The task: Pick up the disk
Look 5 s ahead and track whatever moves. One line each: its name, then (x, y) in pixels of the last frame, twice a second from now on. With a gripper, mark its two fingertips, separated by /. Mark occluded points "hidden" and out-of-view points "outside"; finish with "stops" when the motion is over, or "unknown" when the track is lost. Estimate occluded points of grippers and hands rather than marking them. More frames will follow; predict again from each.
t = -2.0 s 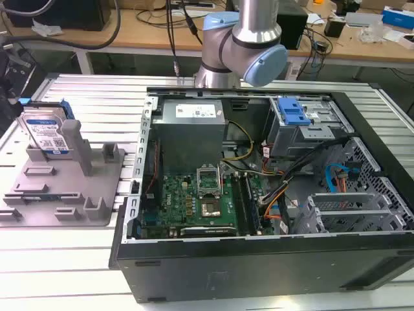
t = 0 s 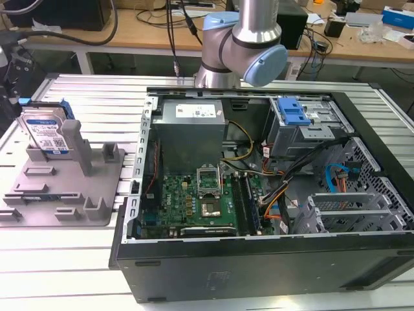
black two-finger gripper: (17, 117)/(5, 104) (17, 117)/(5, 104) (23, 115)/(8, 104) (26, 114)/(9, 105) (28, 112)/(8, 107) (30, 111)/(7, 110) (29, 110)/(6, 113) (28, 109)/(6, 117) (28, 109)/(7, 121) (27, 108)/(8, 124) (28, 108)/(12, 126)

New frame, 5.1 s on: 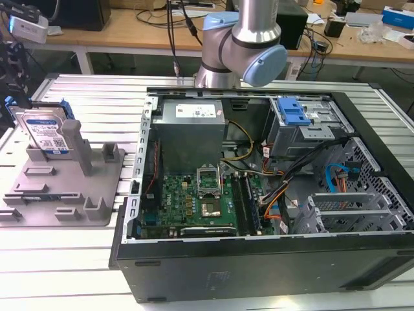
black two-finger gripper: (28, 108)/(12, 126) (29, 107)/(13, 125) (32, 103)/(16, 121) (31, 99)/(16, 116) (30, 96)/(17, 111) (29, 94)/(17, 108) (28, 94)/(17, 108) (28, 95)/(18, 109) (28, 96)/(18, 111) (28, 98)/(19, 112) (29, 99)/(20, 114)

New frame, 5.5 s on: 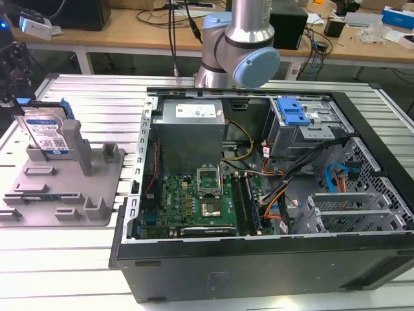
black two-finger gripper: (30, 101)/(21, 115) (31, 103)/(22, 118) (32, 105)/(23, 120) (33, 107)/(24, 122) (33, 108)/(25, 123) stops

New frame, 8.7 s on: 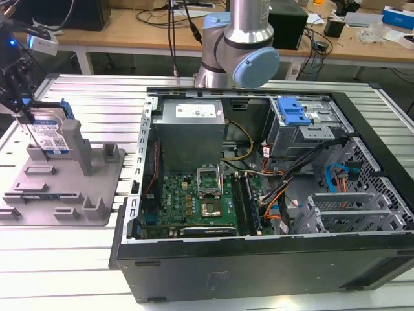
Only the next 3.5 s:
hard disk in blue caddy: (45, 128) (42, 122) (40, 115) (37, 109) (30, 92) (23, 75) (15, 58) (10, 44)
black two-finger gripper: (32, 117)/(29, 123) (28, 109)/(25, 116) (24, 101)/(20, 108) (19, 93)/(16, 100) outside outside outside outside

